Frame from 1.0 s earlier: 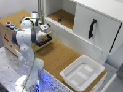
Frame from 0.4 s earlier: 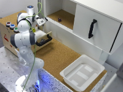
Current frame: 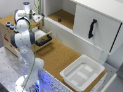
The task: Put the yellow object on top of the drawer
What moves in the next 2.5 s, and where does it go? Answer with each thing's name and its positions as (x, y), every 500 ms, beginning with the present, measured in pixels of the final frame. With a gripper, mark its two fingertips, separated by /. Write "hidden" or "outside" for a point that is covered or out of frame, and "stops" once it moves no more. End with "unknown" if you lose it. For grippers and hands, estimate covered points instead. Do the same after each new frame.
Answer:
gripper: (31, 23)/(30, 25) (27, 21)/(25, 23) (25, 22)/(23, 23) (25, 18)/(21, 20) (28, 16)/(22, 19) (30, 16)/(24, 19)

